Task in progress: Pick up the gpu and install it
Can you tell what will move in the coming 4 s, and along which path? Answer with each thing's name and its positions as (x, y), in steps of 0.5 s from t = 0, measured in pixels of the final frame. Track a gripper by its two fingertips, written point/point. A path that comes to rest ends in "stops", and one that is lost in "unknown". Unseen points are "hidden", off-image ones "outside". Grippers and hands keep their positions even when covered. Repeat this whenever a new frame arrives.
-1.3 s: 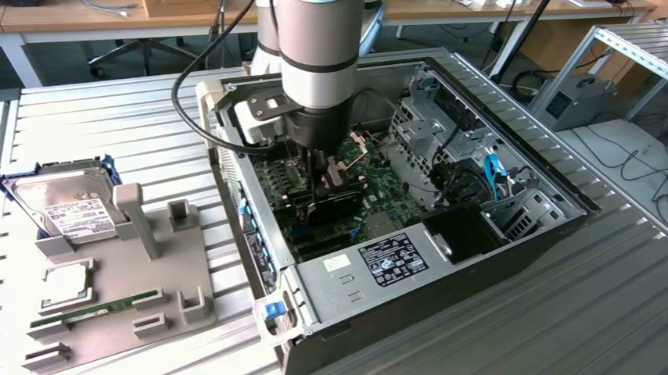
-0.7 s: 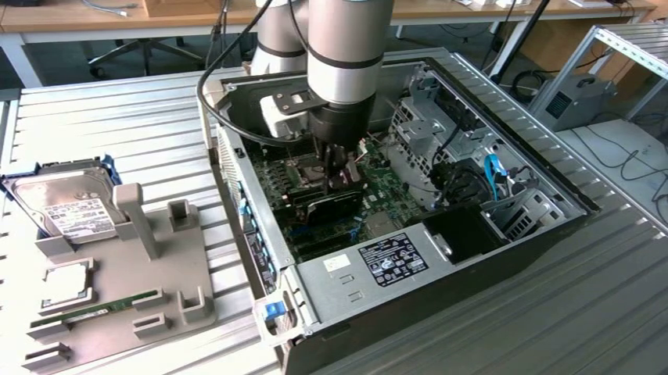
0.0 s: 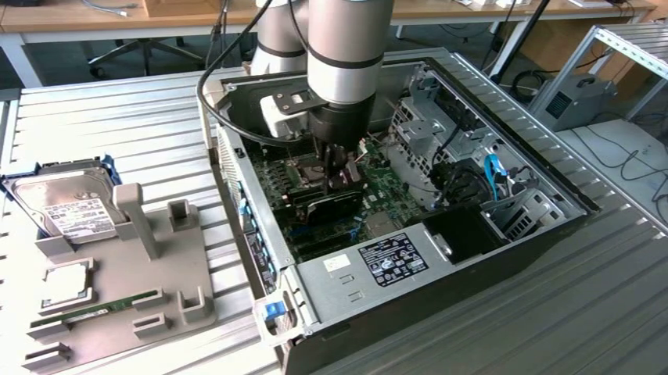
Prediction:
gripper: (332, 189)/(332, 189) (324, 193)/(324, 193) (320, 197)/(320, 198) (317, 200)/(317, 200) (318, 197)/(318, 198) (324, 192)/(324, 192) (332, 189)/(332, 189) (337, 185)/(337, 185) (337, 184)/(337, 184)

